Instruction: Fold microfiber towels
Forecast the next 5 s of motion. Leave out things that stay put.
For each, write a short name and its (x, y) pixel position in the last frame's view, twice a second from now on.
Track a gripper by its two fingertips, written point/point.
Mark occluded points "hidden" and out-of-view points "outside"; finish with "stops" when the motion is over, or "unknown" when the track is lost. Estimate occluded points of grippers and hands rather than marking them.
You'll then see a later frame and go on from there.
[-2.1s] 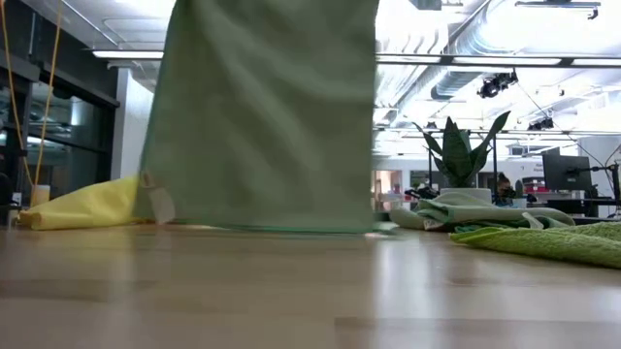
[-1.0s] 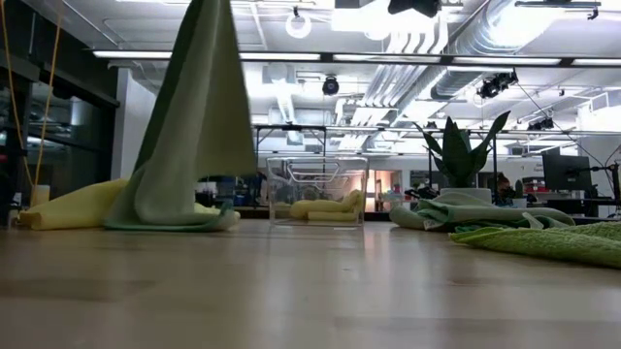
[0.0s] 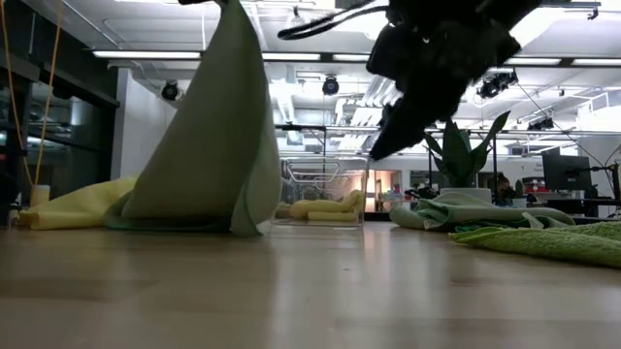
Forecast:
pale green microfiber towel: (209, 147) (206, 149) (204, 150) (206, 150) (206, 150) (215, 148) (249, 131) (283, 110) (293, 107) (294, 124) (218, 138)
robot's left gripper: outside outside outside outside outside outside outside outside outside (160, 3)/(160, 3) outside
robot's right gripper: (377, 147)/(369, 159) (271, 224)/(275, 228) (275, 245)/(283, 239) (243, 213)/(256, 210) (243, 227)/(258, 224) (257, 215)/(258, 215) (386, 64)/(386, 64) outside (406, 1)/(406, 1) (422, 27)/(422, 27) (437, 36)/(437, 36)

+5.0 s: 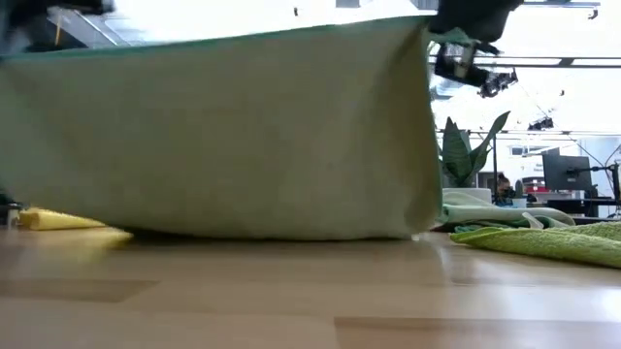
pale green microfiber towel: (218, 138) (236, 142) (274, 140) (286, 182) (232, 210) (250, 193) (268, 176) (294, 167) (306, 165) (281, 210) (266, 228)
robot's left gripper: outside outside outside outside outside (38, 132)/(38, 132) outside outside outside outside (43, 148)/(43, 148)
robot's right gripper: (437, 36)/(437, 36) (488, 35)/(488, 35) outside (433, 40)/(433, 40) (383, 173)/(383, 173) (409, 154)/(409, 154) (503, 76)/(503, 76) outside outside (469, 180)/(469, 180) (425, 187)/(425, 187)

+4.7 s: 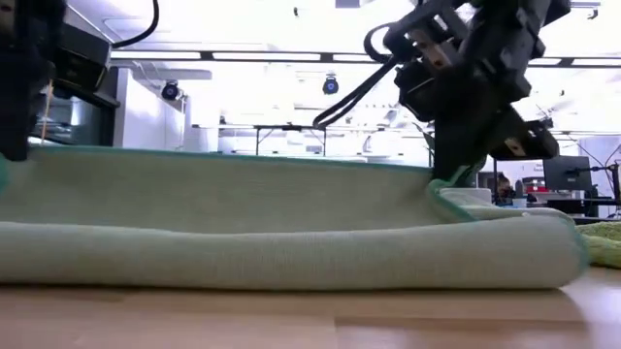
pale green microfiber towel: (272, 228) (263, 228) (266, 238) (265, 246) (264, 247) stops
robot's left gripper: (7, 136)/(7, 136) (52, 148)/(52, 148) (49, 153)/(51, 151) (46, 123)/(47, 108) outside outside outside outside outside outside outside
robot's right gripper: (441, 186)/(441, 186) (417, 188)/(417, 188) (411, 185)/(417, 189) (392, 124)/(412, 147) (458, 81)/(455, 119) (446, 86)/(443, 124) (464, 77)/(427, 123) (575, 269)/(500, 266) (547, 189)/(479, 199) (538, 250)/(480, 243) (547, 309)/(506, 295)

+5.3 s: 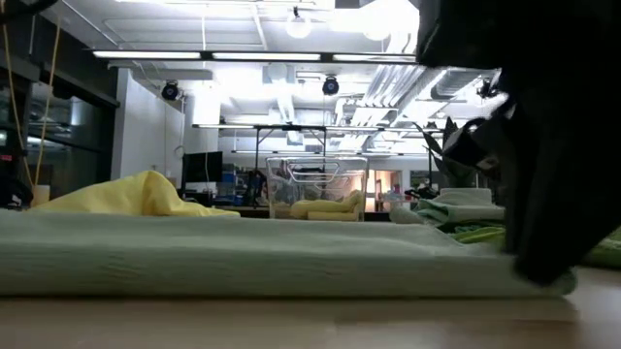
pale green microfiber towel: (267, 256) (252, 163) (223, 210) (222, 229) (221, 243) (221, 243) (221, 243) (225, 243) (240, 242) (305, 232) (364, 217)
robot's left gripper: outside outside outside outside outside outside outside outside outside (20, 86)/outside (60, 135)/(42, 124)
robot's right gripper: (554, 291)/(550, 290) (516, 84)/(516, 84) (398, 140)/(398, 140) (397, 153)/(397, 154) (382, 133)/(386, 155) (516, 161)/(510, 205) (409, 191)/(447, 233) (382, 221)/(424, 263) (371, 238)/(398, 265) (497, 169)/(498, 169) (527, 121)/(527, 121)

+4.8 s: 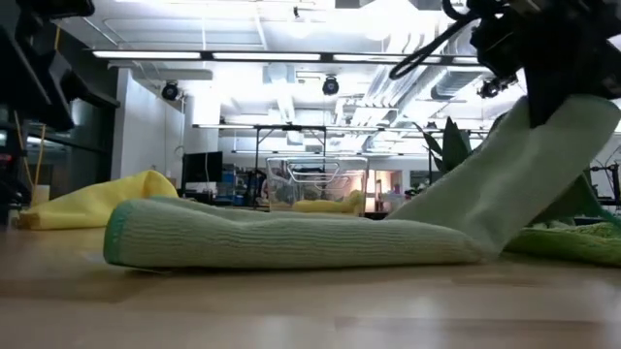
pale green microfiber towel: (374, 219) (349, 213) (320, 209) (291, 204) (269, 200) (267, 206) stops
robot's left gripper: (61, 104)/(35, 82) (42, 208)/(40, 208) (118, 226)/(118, 226) (138, 225)/(138, 225) (139, 225)/(139, 225) (141, 224)/(141, 224) (138, 225)/(138, 225) (140, 224)/(140, 224) (143, 223)/(143, 223) (143, 224)/(143, 224) (103, 227)/(103, 227)
robot's right gripper: (541, 131)/(541, 131) (496, 107)/(496, 107) (418, 104)/(418, 104) (277, 111)/(277, 111) (235, 126)/(235, 126) (192, 77)/(214, 113) (263, 24)/(292, 85) (369, 157)/(370, 159) (319, 167)/(320, 169) (252, 107)/(252, 107) (349, 142)/(349, 142)

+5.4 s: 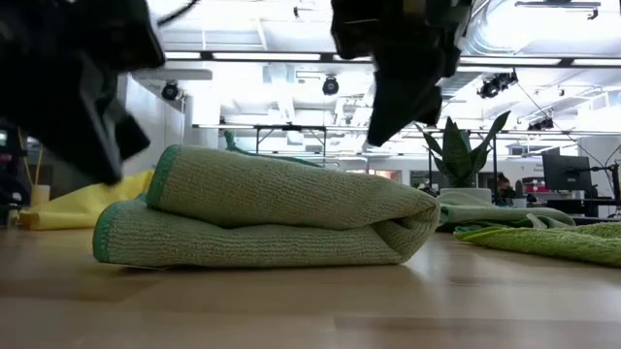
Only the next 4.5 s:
pale green microfiber towel: (264, 210) (258, 216) (253, 221) (245, 219) (241, 218) (241, 219) (240, 221) (237, 227) (236, 226) (223, 225)
robot's left gripper: (104, 150)/(104, 150) (217, 51)/(217, 51) (253, 183)/(253, 183) (209, 230)/(209, 230) (196, 237)/(196, 237) (192, 238)/(192, 238) (196, 237)/(196, 237) (195, 237)/(195, 237) (195, 234)/(195, 234) (269, 110)/(269, 110)
robot's right gripper: (374, 143)/(374, 143) (428, 174)/(428, 174) (378, 179)/(378, 179) (345, 201)/(345, 201) (323, 195)/(323, 195) (339, 153)/(339, 153) (319, 182)/(319, 182) (325, 213)/(325, 213) (375, 212)/(375, 212) (399, 219)/(399, 219)

